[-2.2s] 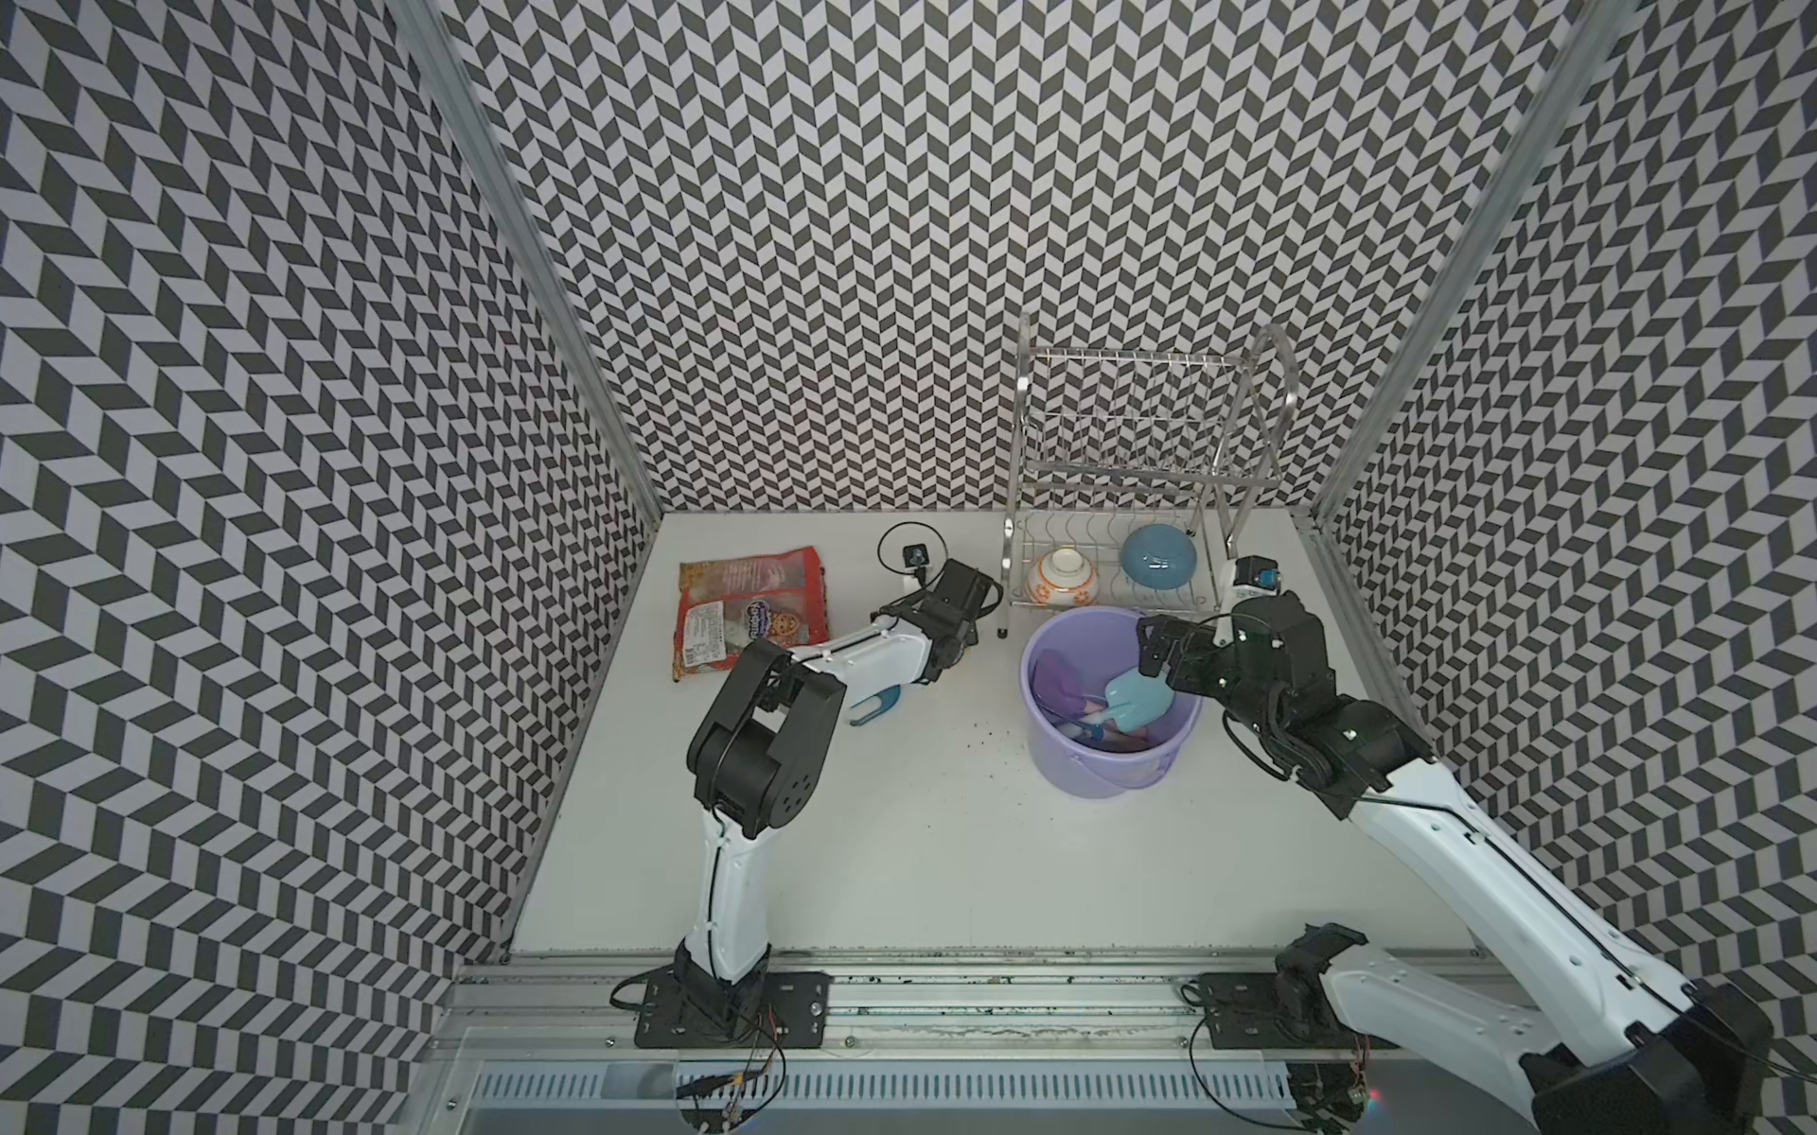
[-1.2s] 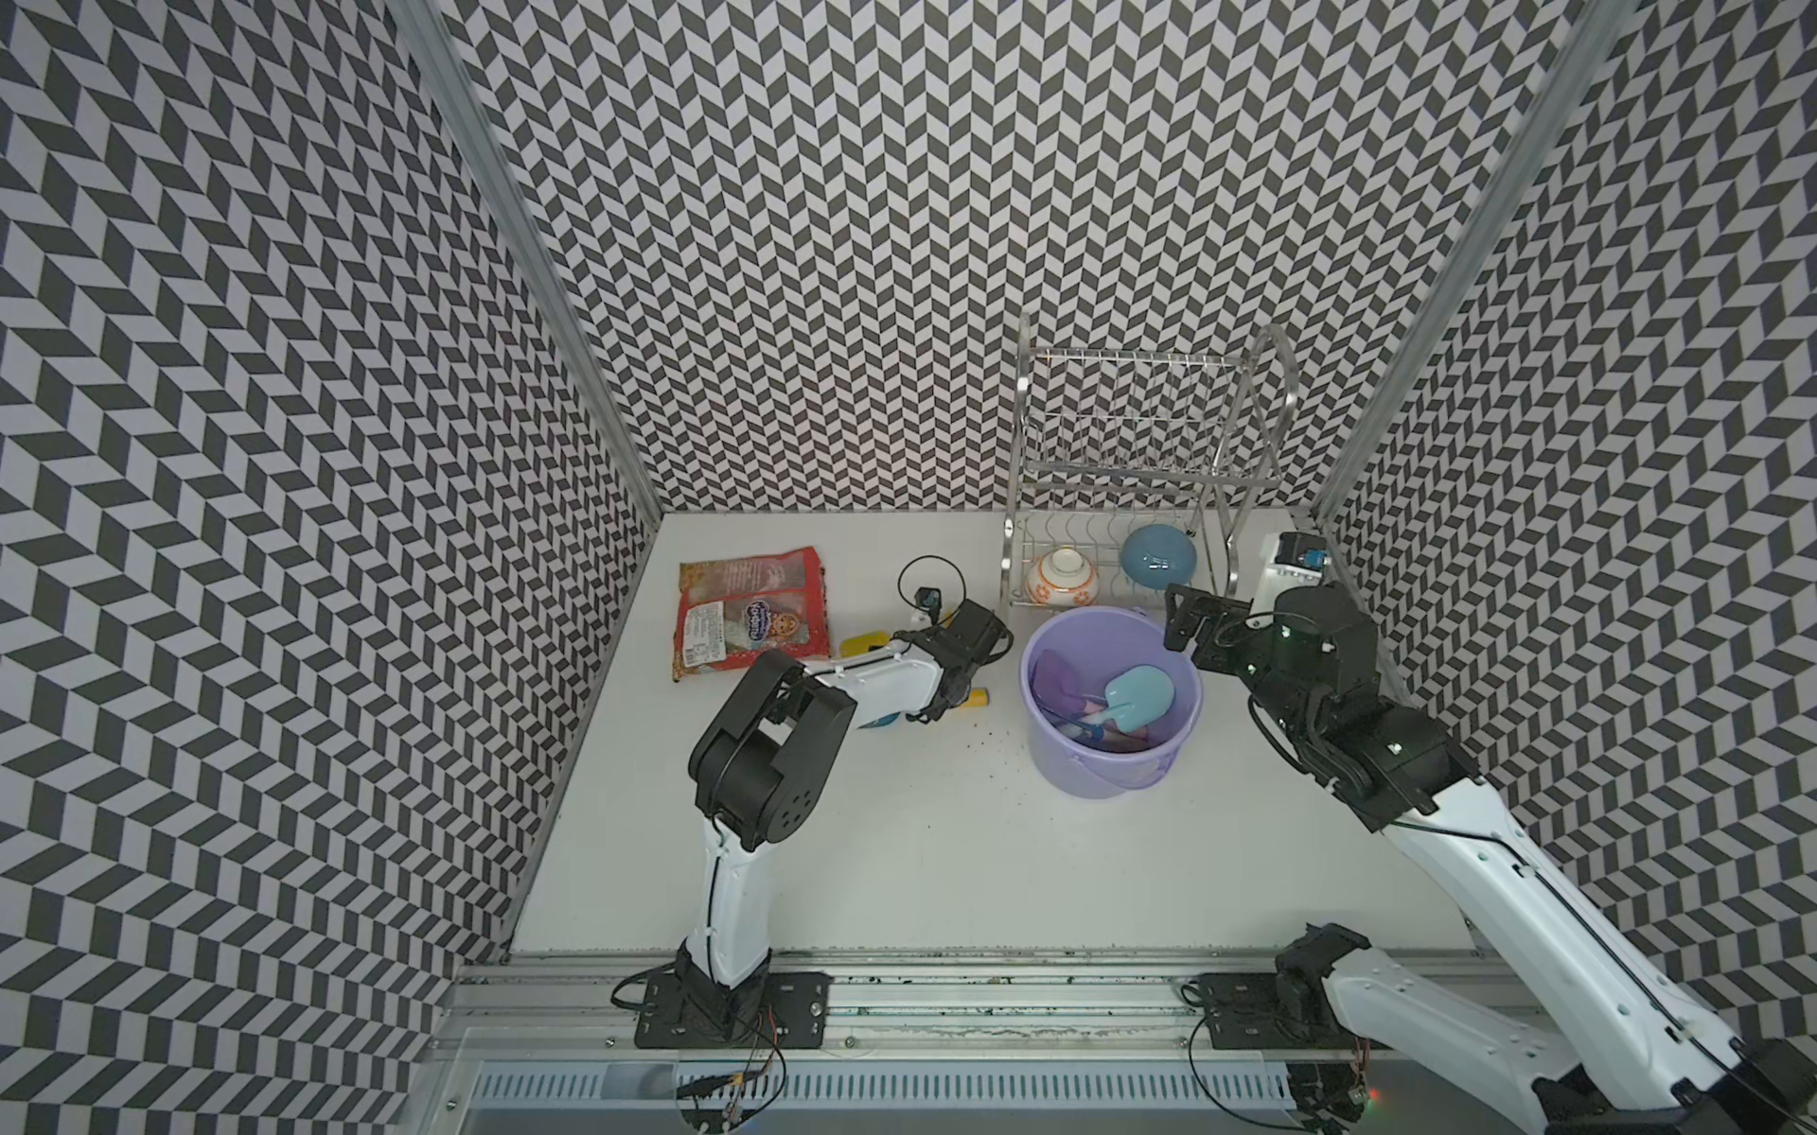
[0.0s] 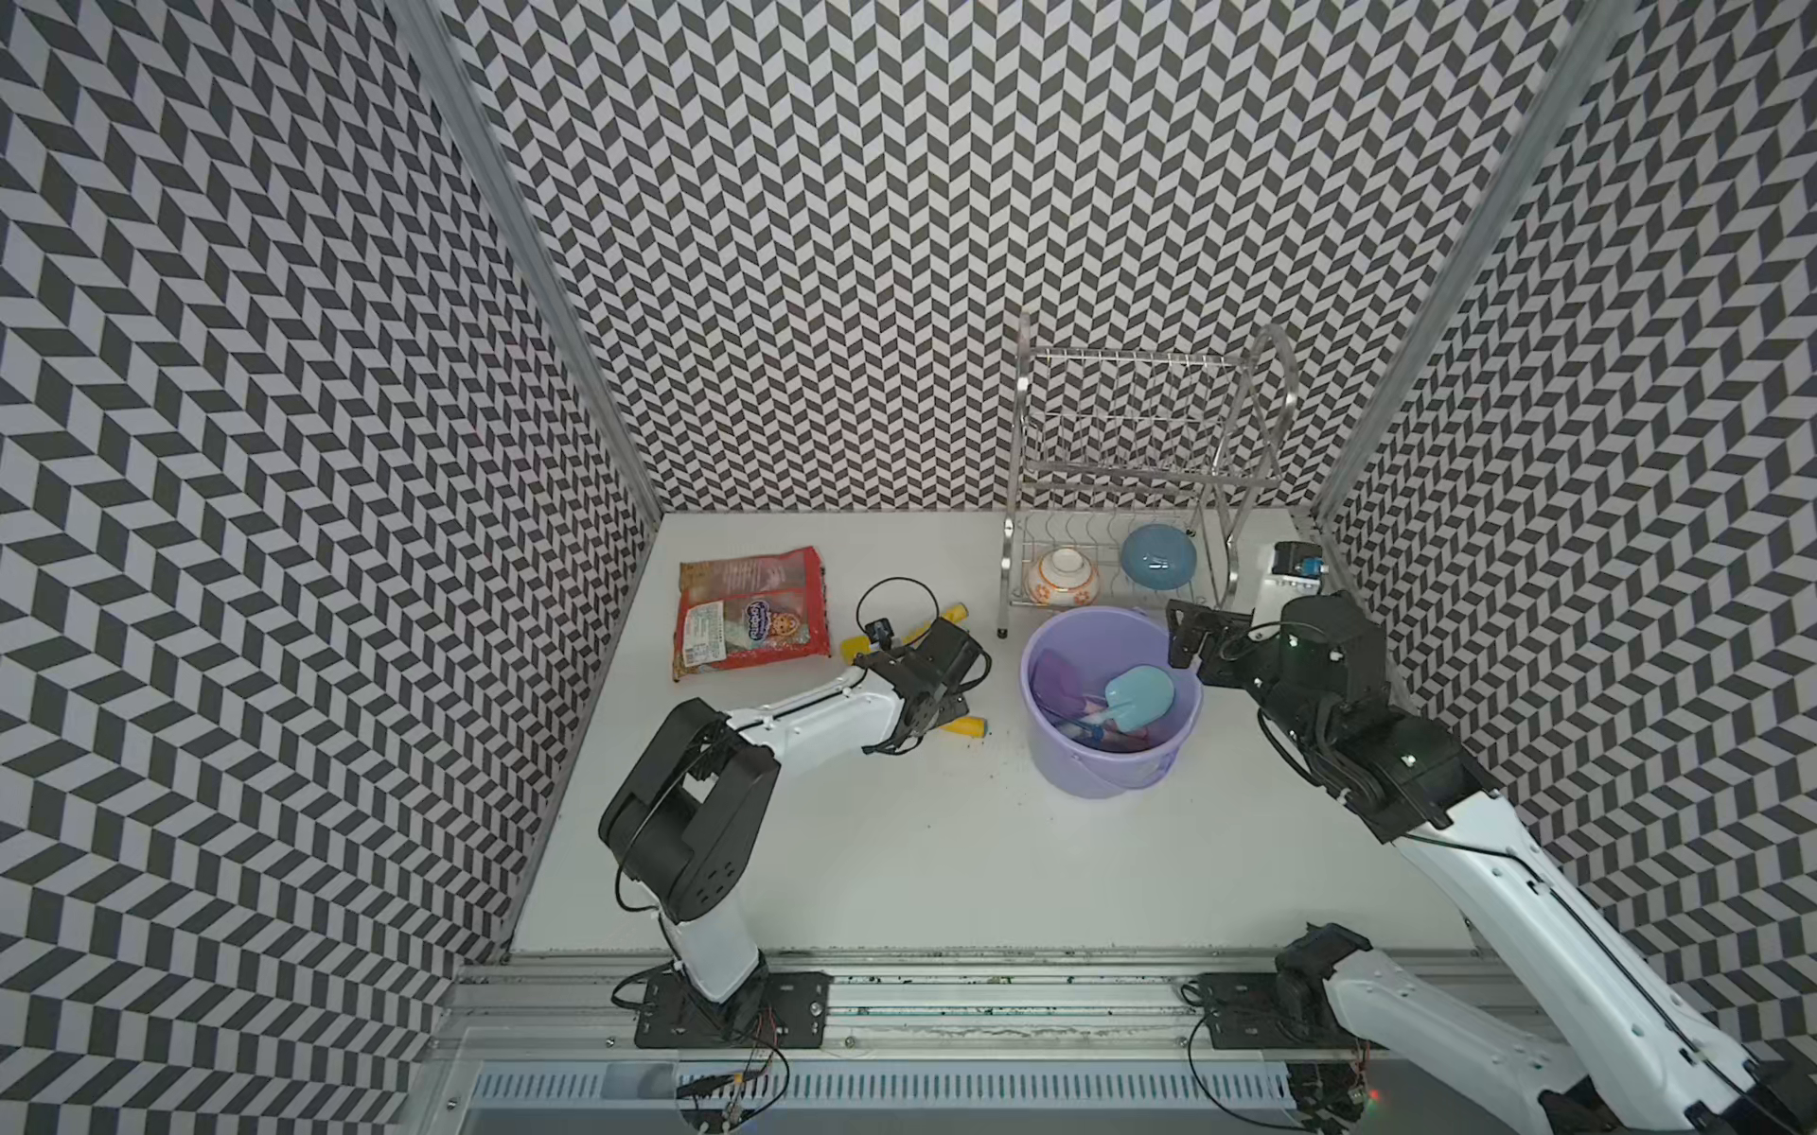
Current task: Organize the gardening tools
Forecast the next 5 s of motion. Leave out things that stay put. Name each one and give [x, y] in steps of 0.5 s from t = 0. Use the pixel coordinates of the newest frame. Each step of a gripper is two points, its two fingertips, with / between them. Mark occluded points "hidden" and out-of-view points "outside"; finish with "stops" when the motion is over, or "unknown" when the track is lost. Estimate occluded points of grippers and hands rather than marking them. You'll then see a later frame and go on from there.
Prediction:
blue hand rake with yellow handle: [920, 718] [923, 715] [910, 729] [896, 742] [878, 750] [878, 654] [921, 549] [1027, 547] [1096, 578] [1115, 591] [1124, 599]
robot's left gripper: [874, 723]/[940, 696] [886, 730]/[941, 703] [859, 751]/[910, 730] [870, 761]/[902, 748] [874, 763]/[880, 760] [863, 674]/[870, 670] [923, 563]/[931, 562] [1022, 563]/[1029, 567] [1085, 606]/[1091, 612] [1106, 625]/[1111, 632] [1106, 630]/[1110, 638]
robot's right gripper: [1171, 605]/[1251, 614] [1176, 615]/[1254, 626] [1175, 613]/[1252, 623] [1167, 612]/[1243, 621] [1157, 612]/[1232, 619] [1154, 608]/[1228, 616] [1163, 597]/[1236, 607] [1159, 578]/[1218, 579] [1152, 560]/[1186, 550] [1161, 561]/[1184, 554] [1172, 571]/[1175, 570]

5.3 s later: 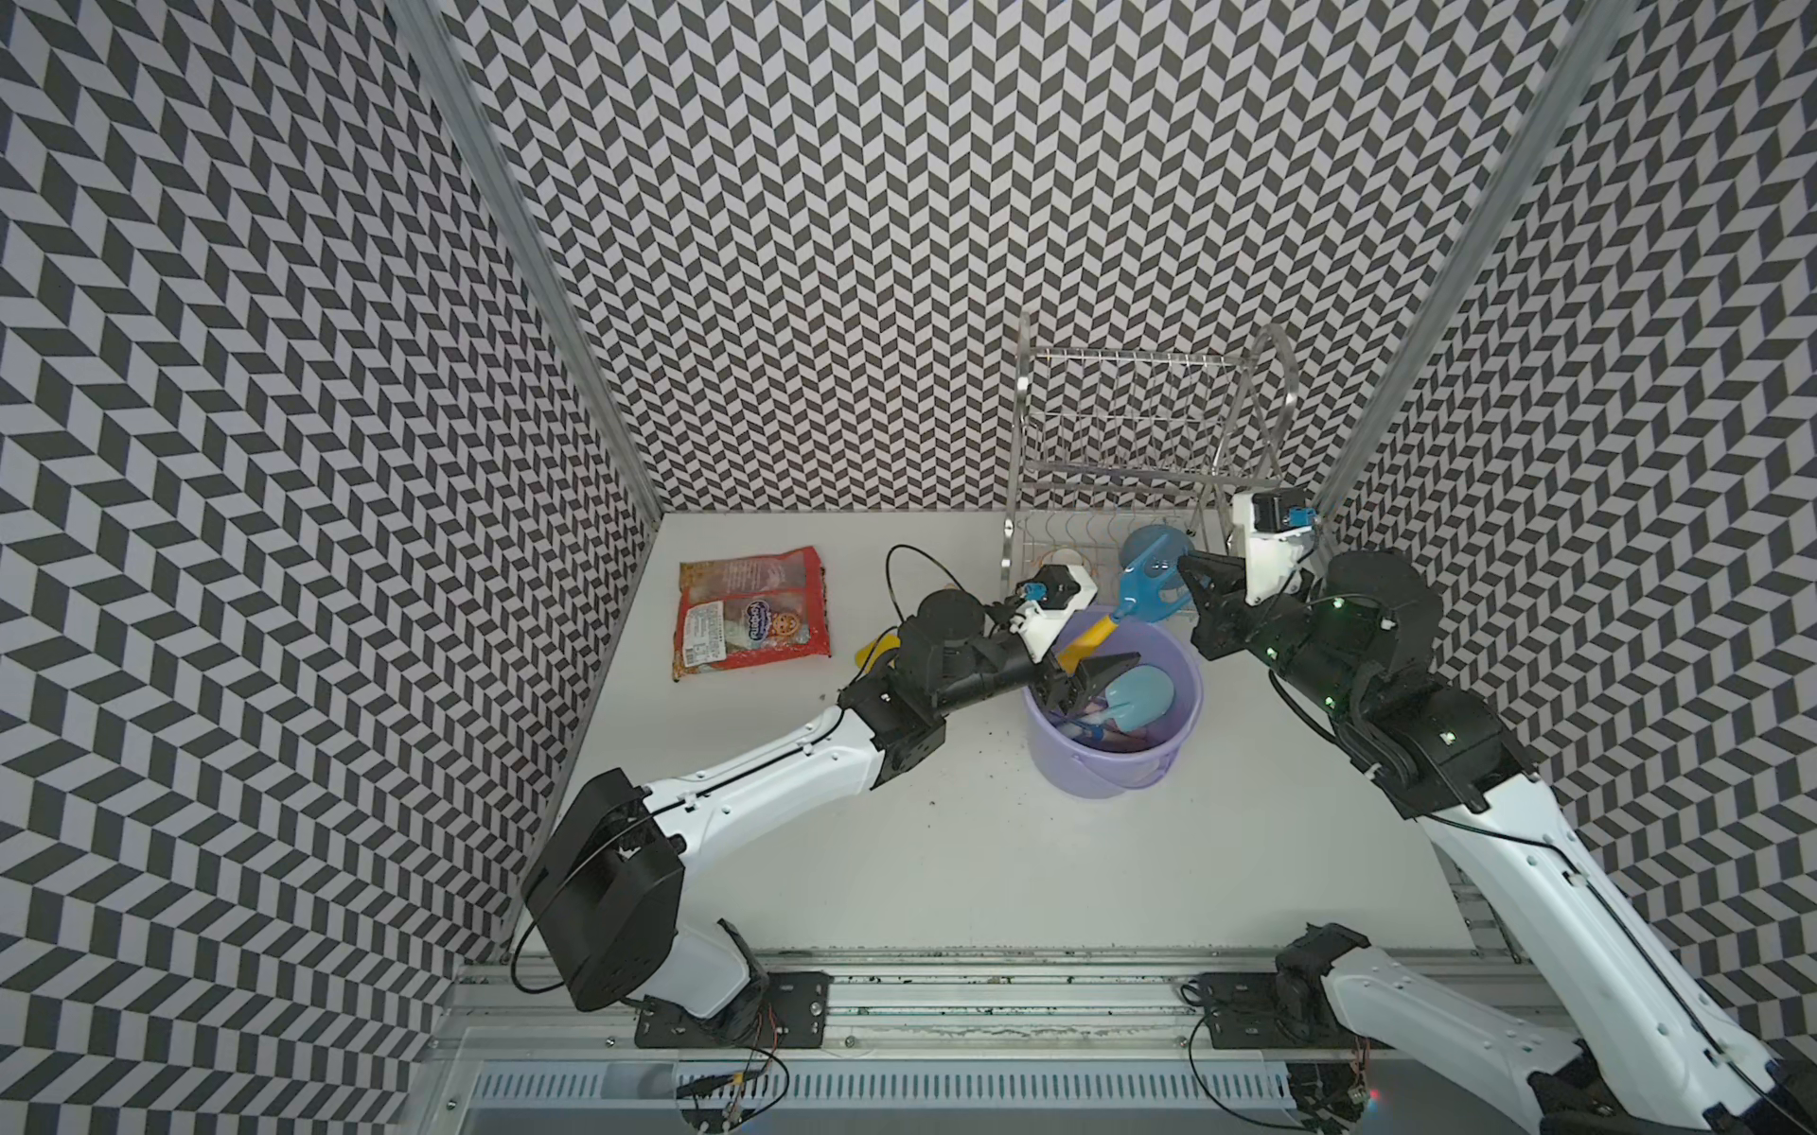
blue hand rake with yellow handle: [1130, 604] [1130, 622] [1125, 642] [1113, 665] [1101, 688] [1104, 701] [1119, 708] stops
robot's left gripper: [1093, 595]/[1134, 654] [963, 515]/[1032, 551] [897, 548]/[959, 542] [884, 583]/[942, 566] [868, 579]/[924, 559] [864, 583]/[920, 562] [860, 585]/[916, 563] [874, 587]/[924, 578] [911, 619]/[945, 622] [904, 628]/[933, 633] [916, 628]/[920, 628]
robot's right gripper: [1181, 561]/[1185, 560] [1191, 562]/[1196, 561] [1165, 609]/[1169, 608] [1138, 633]/[1142, 631] [1115, 656]/[1119, 655] [1101, 684]/[1131, 676] [1097, 662]/[1169, 651] [1122, 612]/[1212, 613] [1147, 607]/[1238, 615] stops

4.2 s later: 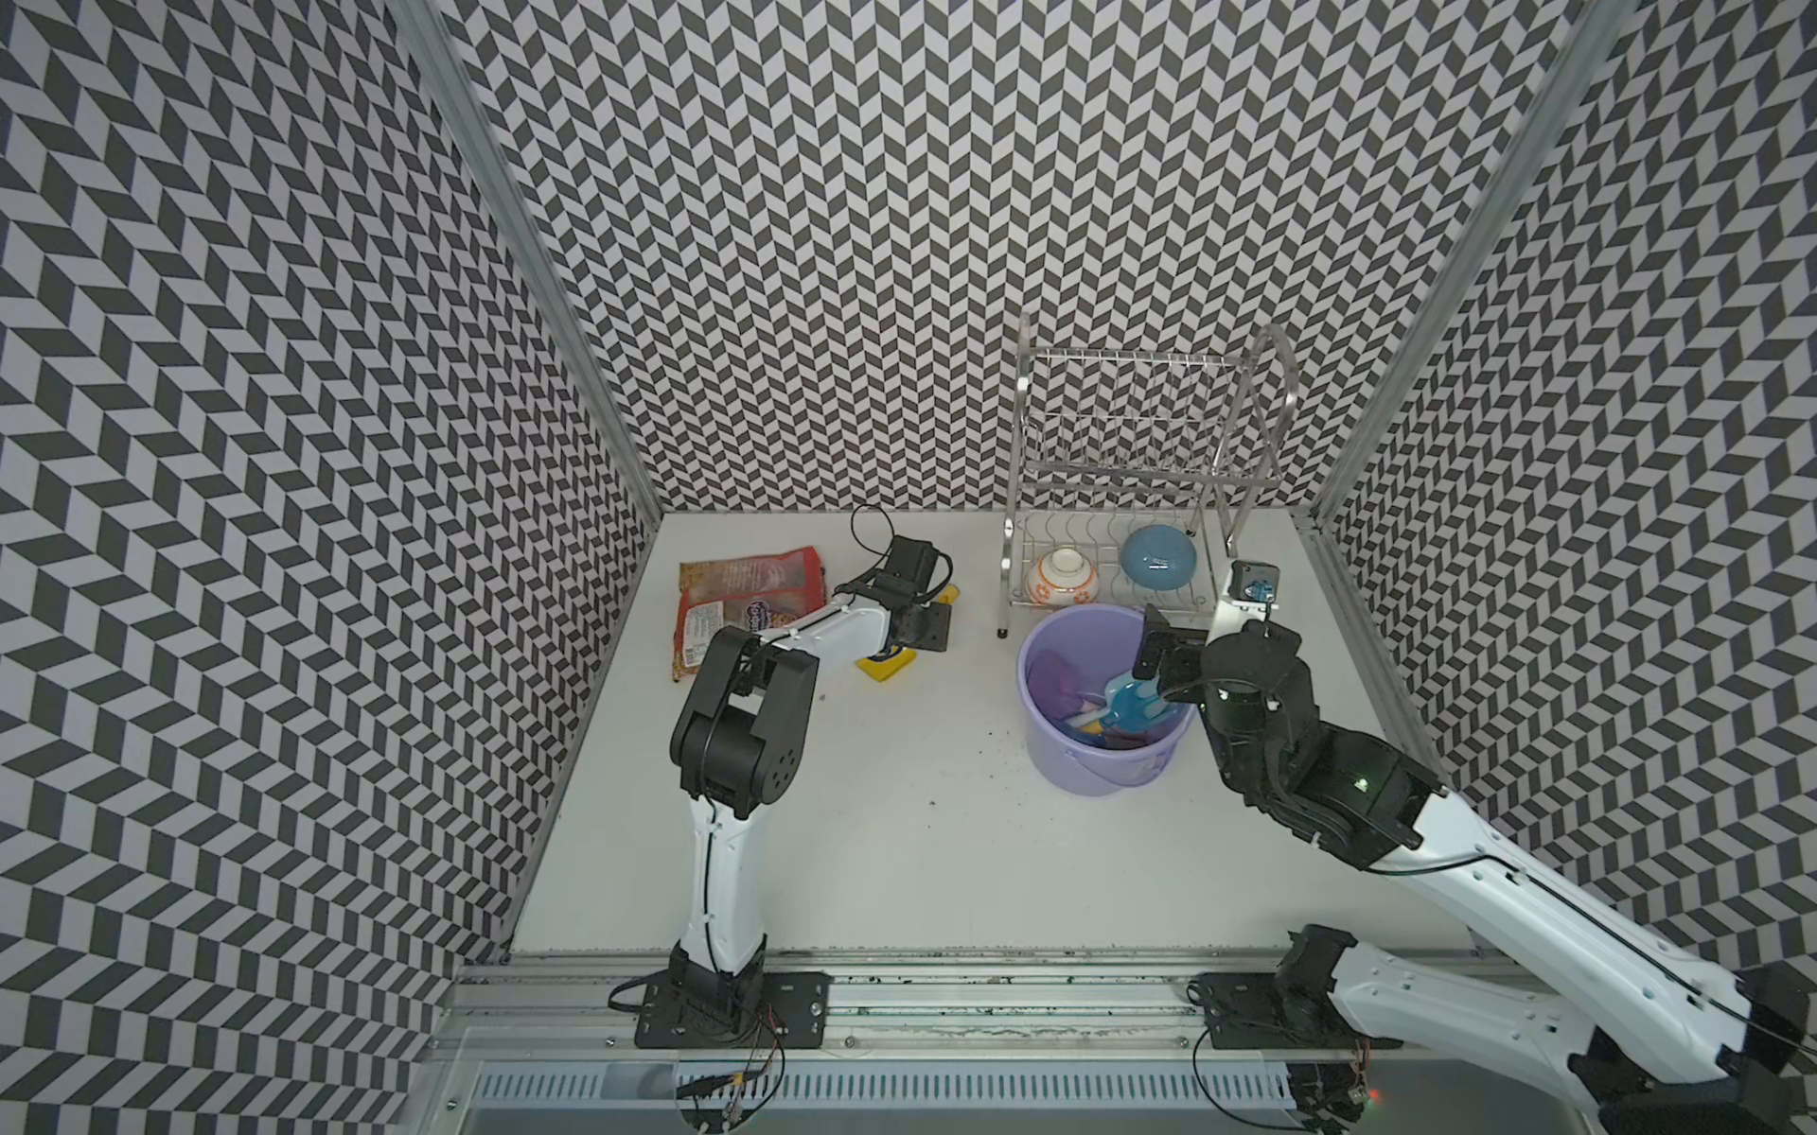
yellow plastic shovel: [903, 638] [910, 640] [906, 615] [905, 571] [932, 562] [957, 559] [975, 557] [989, 556] [1043, 547] [1117, 567] [1158, 604]
robot's left gripper: [907, 624]/[941, 628] [908, 630]/[930, 633] [908, 623]/[912, 623] [895, 536]/[899, 533] [940, 547]/[942, 543] [962, 541]/[964, 537] [979, 544]/[980, 540] [991, 544]/[992, 540] [987, 564]/[999, 516] [894, 546]/[918, 501] [875, 551]/[916, 509]
robot's right gripper: [1150, 608]/[1242, 616] [1151, 612]/[1243, 620] [1147, 618]/[1237, 625] [1083, 649]/[1150, 640] [1033, 643]/[1083, 627] [1004, 643]/[1048, 622] [991, 630]/[1033, 613] [1015, 600]/[1026, 597] [1061, 580]/[1063, 580] [1156, 591]/[1159, 591] [1192, 636]/[1194, 636]

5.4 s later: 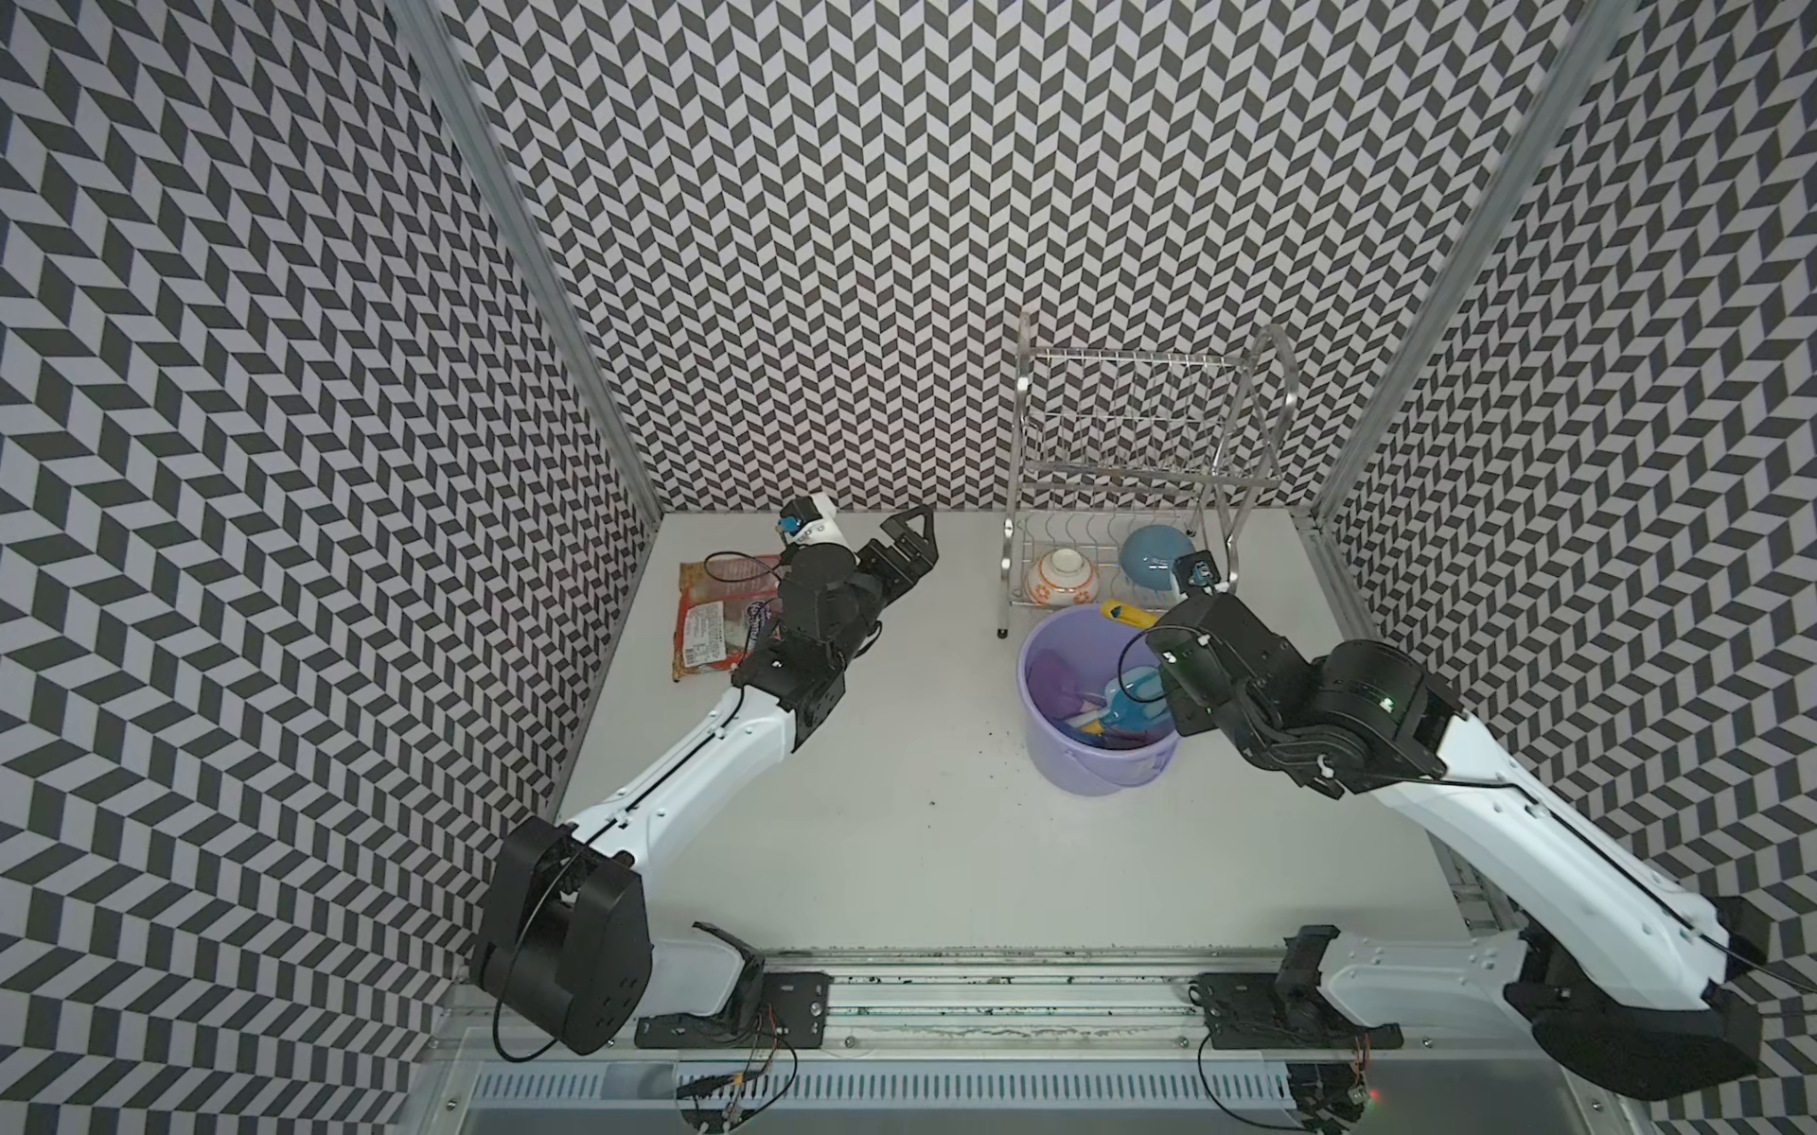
yellow plastic shovel: [1158, 633] [1124, 663] [1109, 676] stops
robot's left gripper: [878, 550]/[926, 511] [871, 552]/[920, 514] [862, 562]/[912, 522] [856, 566]/[906, 526] [840, 564]/[891, 523] [805, 558]/[859, 515] [755, 580]/[818, 539] [730, 611]/[803, 584] [735, 639]/[810, 632] [723, 660]/[797, 655] [729, 652]/[801, 650]
robot's right gripper: [1197, 656]/[1199, 655] [1162, 671]/[1165, 670] [1136, 680]/[1141, 678] [1132, 675]/[1139, 672] [1093, 671]/[1131, 651] [1096, 629]/[1180, 605] [1218, 600]/[1310, 613] [1275, 645]/[1352, 683] [1249, 676]/[1326, 701] [1229, 666]/[1304, 681] [1208, 667]/[1285, 669]

